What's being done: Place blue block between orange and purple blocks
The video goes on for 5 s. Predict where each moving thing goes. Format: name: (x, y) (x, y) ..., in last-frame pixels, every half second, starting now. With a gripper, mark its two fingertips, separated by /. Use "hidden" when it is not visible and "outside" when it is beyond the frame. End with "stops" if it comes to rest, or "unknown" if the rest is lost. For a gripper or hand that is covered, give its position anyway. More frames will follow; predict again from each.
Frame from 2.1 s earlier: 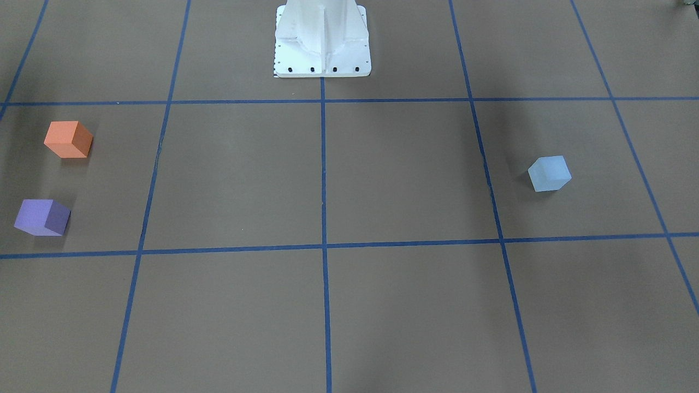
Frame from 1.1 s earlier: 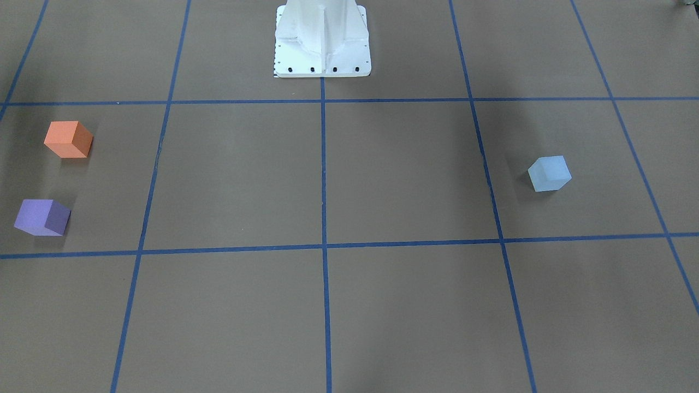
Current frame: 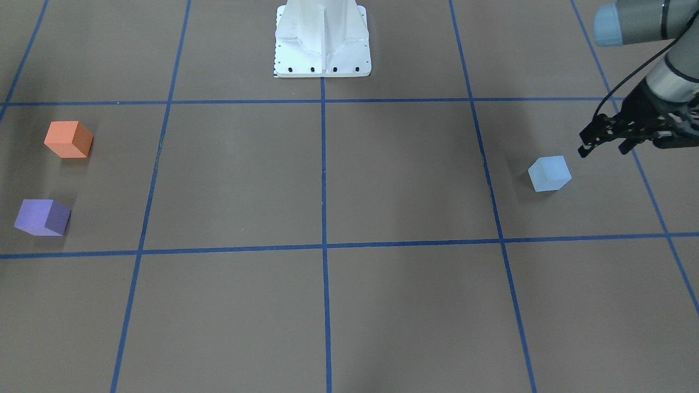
light blue block: (549, 174) (549, 174) (549, 174) (549, 174) (549, 174) (507, 178) (456, 183) (388, 194) (353, 200) (328, 205) (323, 208)
robot's left gripper: (619, 153)/(581, 155) (583, 164)/(547, 167) (575, 174)/(540, 176) (563, 174)/(529, 176) (552, 173)/(530, 174) (537, 167)/(513, 169) (467, 174)/(440, 177) (379, 191)/(353, 192) (347, 202)/(322, 201) (334, 201)/(310, 200) (338, 203)/(302, 201)

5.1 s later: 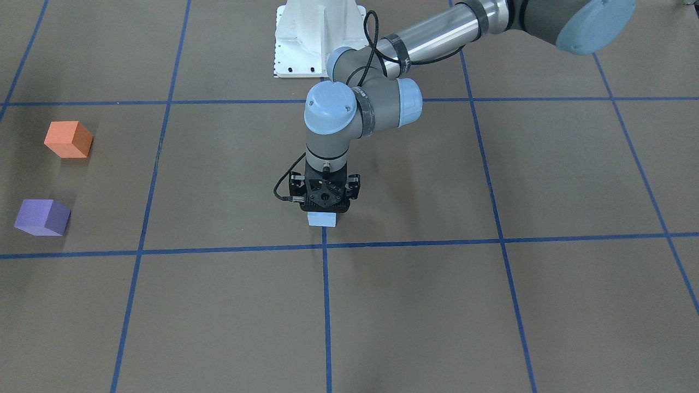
light blue block: (322, 209) (322, 209) (322, 209) (322, 209) (322, 209) hidden hidden hidden hidden hidden (288, 187)
robot's left gripper: (339, 203)/(301, 201) (362, 217)/(320, 215) (458, 243)/(413, 237) (584, 250)/(535, 240) (659, 246)/(608, 235) (694, 242)/(641, 230) stops
robot's right gripper: outside outside (104, 200)/(53, 204) (232, 196)/(182, 197) (310, 200)/(264, 200) (334, 207)/(292, 207) (338, 209)/(298, 210) (339, 209)/(301, 211) (336, 209)/(304, 211) (336, 209)/(312, 209) (305, 187)/(276, 186)

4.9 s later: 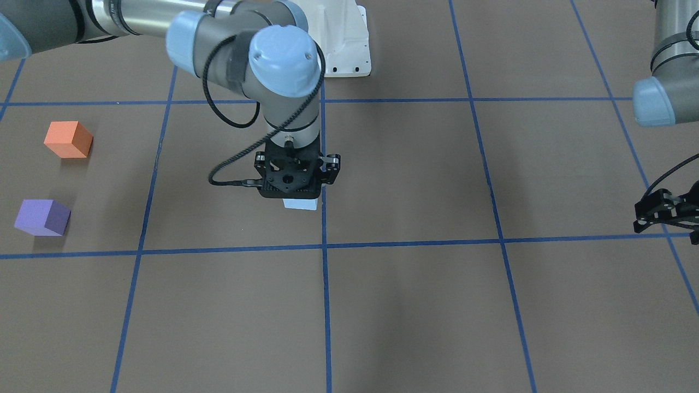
light blue block: (301, 189) (202, 176) (103, 163) (63, 163) (46, 168) (30, 172) (38, 172) (46, 171) (53, 173) (59, 174) (64, 176)
robot's right gripper: (315, 191)/(287, 190) (205, 164)/(173, 163) (111, 156)/(77, 156) (67, 166)/(38, 167) (49, 171)/(21, 173) (47, 174)/(20, 176) (57, 173)/(31, 174) (65, 173)/(39, 174) (73, 173)/(47, 175) (78, 175)/(53, 177) (81, 175)/(50, 177)

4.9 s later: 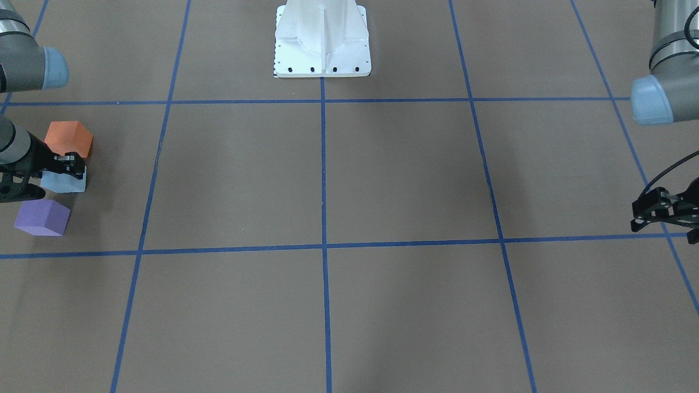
robot's left gripper: (686, 240)/(634, 228) (686, 240)/(634, 228) (689, 240)/(637, 227) outside/(688, 215) outside outside outside outside stops
robot's right gripper: (80, 175)/(52, 177) (77, 174)/(34, 177) (30, 174)/outside outside outside outside stops

